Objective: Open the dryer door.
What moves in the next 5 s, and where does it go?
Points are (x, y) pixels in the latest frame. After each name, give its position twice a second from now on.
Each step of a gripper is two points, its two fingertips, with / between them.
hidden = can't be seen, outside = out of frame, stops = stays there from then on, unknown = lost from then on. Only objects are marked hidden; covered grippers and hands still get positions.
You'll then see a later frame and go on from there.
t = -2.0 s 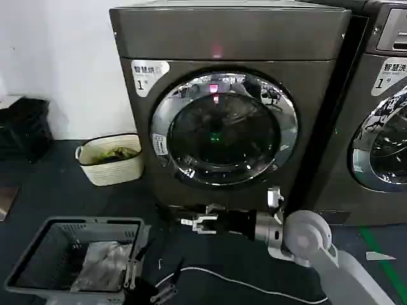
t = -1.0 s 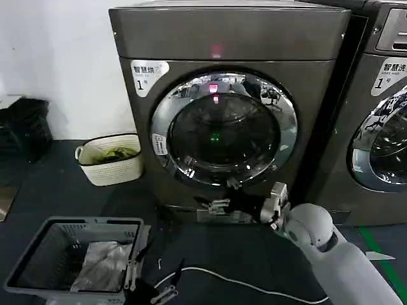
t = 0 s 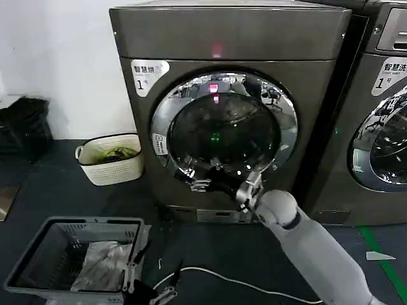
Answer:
round chrome-rimmed glass dryer door: (224, 129) (224, 129) (224, 129) (224, 129) (224, 129) (224, 129) (222, 133) (219, 137) (218, 142) (226, 153) (233, 163)
left gripper: (151, 241)/(182, 260) (151, 239)/(182, 259) (150, 240)/(182, 258) (150, 241)/(182, 258) (149, 243)/(182, 259) (148, 244)/(182, 260) (142, 241)/(175, 257) (135, 236)/(167, 253) (128, 230)/(158, 246) (121, 217)/(151, 231) (114, 203)/(145, 216)
right gripper: (174, 175)/(205, 154) (167, 169)/(195, 150) (161, 164)/(188, 147) (157, 160)/(182, 146) (153, 160)/(177, 144) (150, 160)/(171, 143) (149, 171)/(167, 150) (150, 186)/(165, 159) (155, 201)/(165, 170) (178, 222)/(182, 185) (201, 242)/(199, 200)

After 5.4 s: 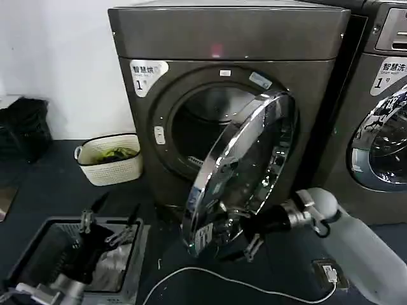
round chrome-rimmed glass dryer door: (239, 172) (243, 175) (249, 180) (268, 189) (300, 200) (329, 202) (351, 197) (357, 190) stops
left gripper: (108, 193)/(139, 204) (137, 188)/(165, 206) (171, 186)/(196, 210) (207, 184)/(231, 211) (240, 178)/(265, 206) (279, 174)/(303, 204) (300, 171)/(326, 203) (309, 169)/(334, 202) (291, 183)/(311, 217) (266, 200)/(281, 235) (242, 218)/(251, 253)
right gripper: (219, 259)/(212, 212) (260, 252)/(263, 213) (320, 248)/(327, 223) (373, 248)/(376, 236) outside outside outside outside outside outside outside

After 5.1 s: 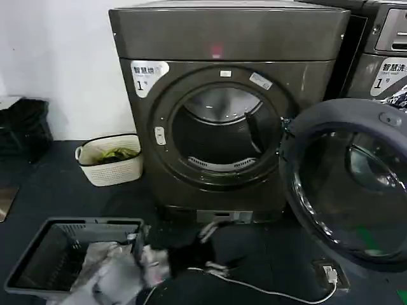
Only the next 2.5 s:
left gripper: (237, 222)/(245, 257) (178, 224)/(178, 251) (143, 225)/(136, 250) (124, 227)/(110, 252) (106, 228)/(83, 254) (100, 229)/(78, 255)

